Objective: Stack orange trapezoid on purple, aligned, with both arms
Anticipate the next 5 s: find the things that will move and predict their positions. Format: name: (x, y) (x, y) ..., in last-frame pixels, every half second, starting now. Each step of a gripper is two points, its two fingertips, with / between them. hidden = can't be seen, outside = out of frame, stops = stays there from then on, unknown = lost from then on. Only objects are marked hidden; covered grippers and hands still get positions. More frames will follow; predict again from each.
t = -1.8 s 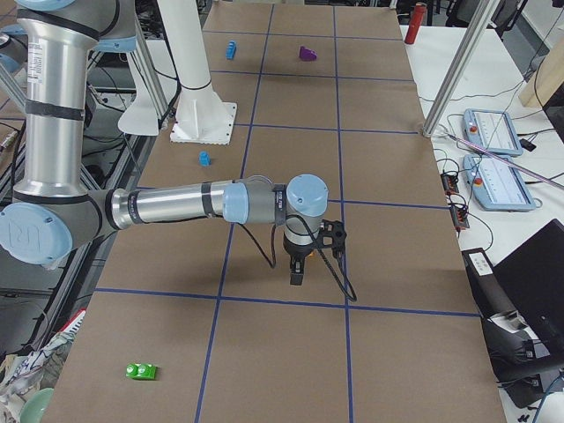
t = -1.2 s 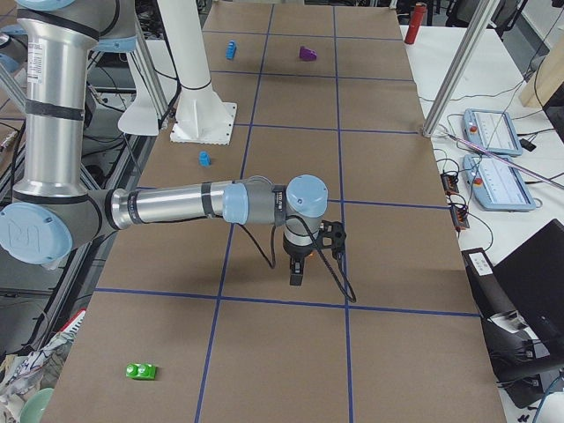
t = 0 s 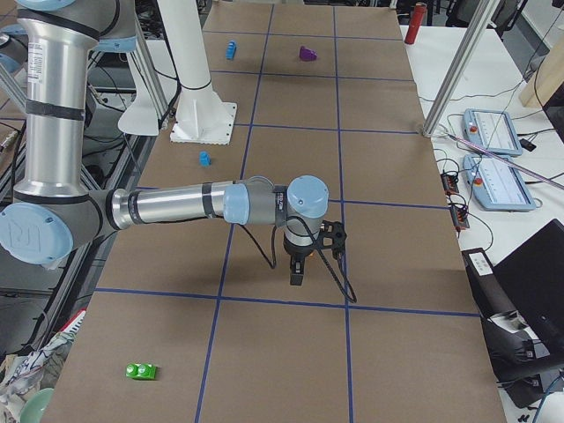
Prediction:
purple trapezoid block: (308, 55) (308, 55) (308, 55) (309, 55) (312, 56) (314, 61) (310, 84) (306, 107) (304, 121) (304, 124) (304, 126)
robot's left gripper: (303, 1)/(301, 8) (301, 21)/(300, 28) (297, 44)/(296, 51) (298, 54)/(296, 61) (298, 59)/(297, 62) (303, 64)/(302, 67) (290, 92)/(289, 96) (289, 118)/(288, 122) (291, 123)/(291, 128) stops

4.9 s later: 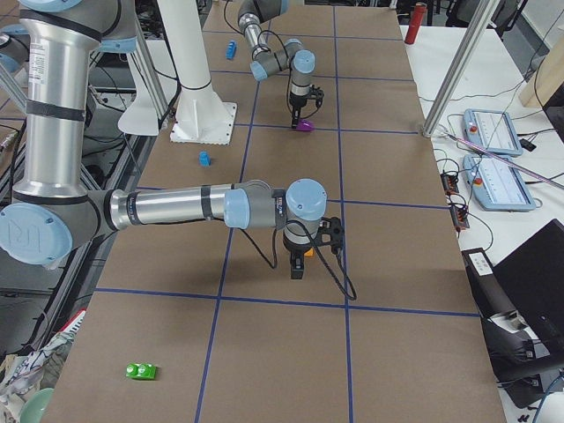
orange trapezoid block: (306, 250) (306, 250) (306, 250) (306, 250) (306, 250) (306, 250) (303, 247) (301, 240) (302, 231) (304, 207) (307, 159)
robot's left gripper: (291, 127)/(291, 132) (292, 127)/(292, 132) (298, 114)/(297, 126) (298, 111)/(297, 123) (298, 111)/(297, 123) (297, 111)/(297, 123) (297, 110)/(298, 122) (297, 110)/(297, 122) (297, 110)/(297, 122) (294, 102)/(294, 113) (294, 86)/(292, 97)
robot's right gripper: (295, 243)/(295, 273) (294, 243)/(295, 273) (292, 235)/(293, 262) (295, 230)/(295, 255) (299, 236)/(302, 259) (296, 241)/(299, 264) (302, 243)/(304, 258) (304, 232)/(305, 241) (302, 232)/(303, 240) (315, 201)/(316, 209) (314, 146)/(315, 152)

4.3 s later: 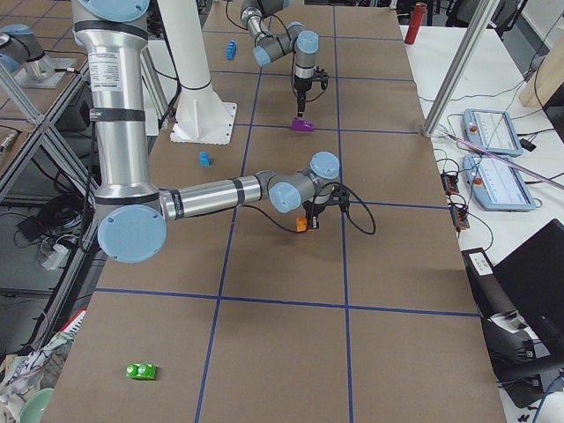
orange trapezoid block: (303, 225) (306, 177) (309, 128) (304, 116) (301, 114) (299, 115) stops
robot's left gripper: (296, 107)/(296, 119) (294, 92)/(293, 103) (293, 77)/(290, 87) stops
robot's right gripper: (309, 217)/(310, 226) (317, 165)/(317, 172) (312, 122)/(312, 128) (307, 111)/(307, 116) (302, 111)/(302, 116) (300, 113)/(301, 118) stops

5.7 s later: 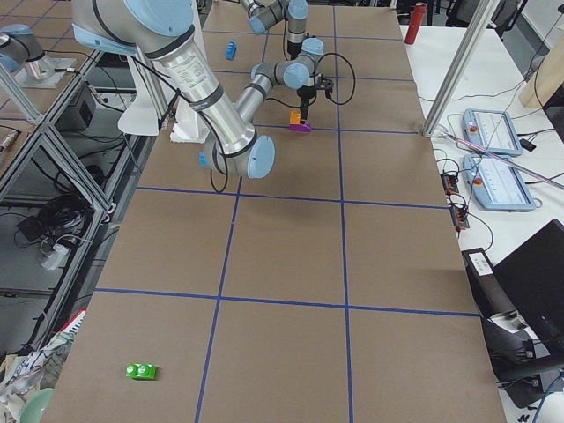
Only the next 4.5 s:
robot's left gripper: (292, 73)/(289, 83) (296, 61)/(293, 71) (307, 35)/(302, 44) (313, 11)/(307, 18) (312, 4)/(308, 11) stops
robot's right gripper: (302, 111)/(302, 125) (307, 144)/(307, 160) (316, 186)/(320, 205) (311, 234)/(314, 259) (299, 255)/(301, 283) (297, 254)/(297, 283) stops

